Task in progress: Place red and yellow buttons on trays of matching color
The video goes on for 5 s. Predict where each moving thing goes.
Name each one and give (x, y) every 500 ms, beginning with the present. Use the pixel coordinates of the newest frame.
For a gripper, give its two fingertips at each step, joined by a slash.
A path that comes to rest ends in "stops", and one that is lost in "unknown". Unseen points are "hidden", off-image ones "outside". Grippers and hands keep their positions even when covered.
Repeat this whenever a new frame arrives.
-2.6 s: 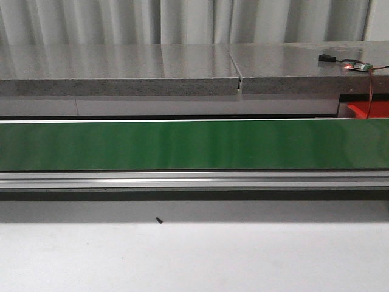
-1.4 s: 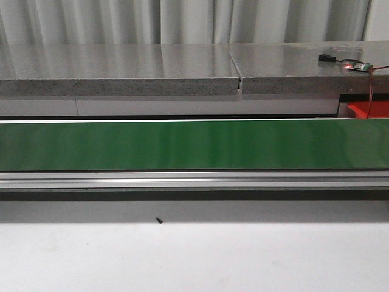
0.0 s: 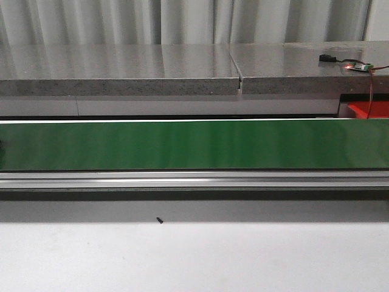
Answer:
red push button: hidden (0, 129) (2, 124) (5, 121) (10, 120) (18, 120) (28, 120) (39, 120) (50, 120) (60, 120) (71, 120)
robot's right gripper: outside outside outside outside outside outside outside outside (318, 16)/(319, 16) (184, 32)/(224, 38) (94, 62)/(142, 65)

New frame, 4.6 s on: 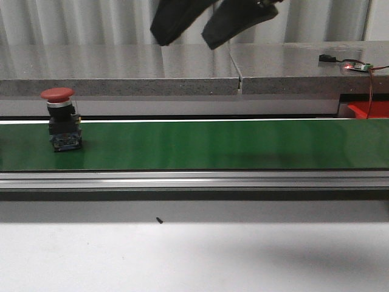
red push button: (63, 120) (73, 119) (83, 119) (92, 118) (99, 116) (117, 70) (211, 21) (369, 5) hidden hidden hidden
yellow push button: hidden hidden (2, 123) (4, 119) (9, 119) (16, 119) (24, 118) (32, 118) (42, 118) (51, 117) (60, 117)
robot's right gripper: (164, 36)/(206, 41) (78, 64)/(129, 69) (81, 75)/(132, 79) (74, 105)/(125, 107) (83, 111)/(111, 111) (100, 64)/(128, 64) (199, 10)/(224, 11) outside outside outside outside

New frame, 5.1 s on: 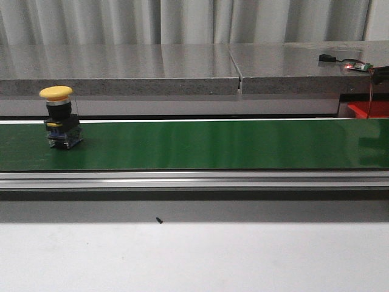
yellow push button: (61, 117) (71, 117) (80, 117) (88, 117) (97, 117) (105, 117) (114, 117) (125, 117) (133, 116) (179, 98) (284, 54)
robot's right gripper: outside outside outside outside outside (274, 44)/(315, 43) (178, 92)/(212, 88) (128, 107)/(163, 94) (120, 112)/(151, 103) (124, 97)/(146, 91) (245, 44)/(267, 41)

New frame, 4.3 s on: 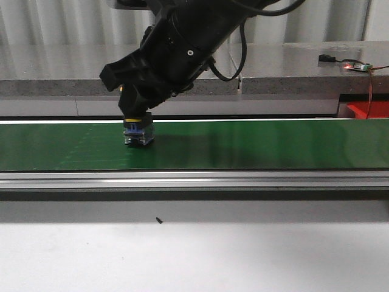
yellow push button: (137, 115) (242, 71) (326, 36) hidden hidden hidden hidden hidden hidden hidden hidden
robot's right gripper: (124, 111)/(145, 105) (181, 65)/(202, 61) (369, 16)/outside outside outside outside outside outside outside outside outside

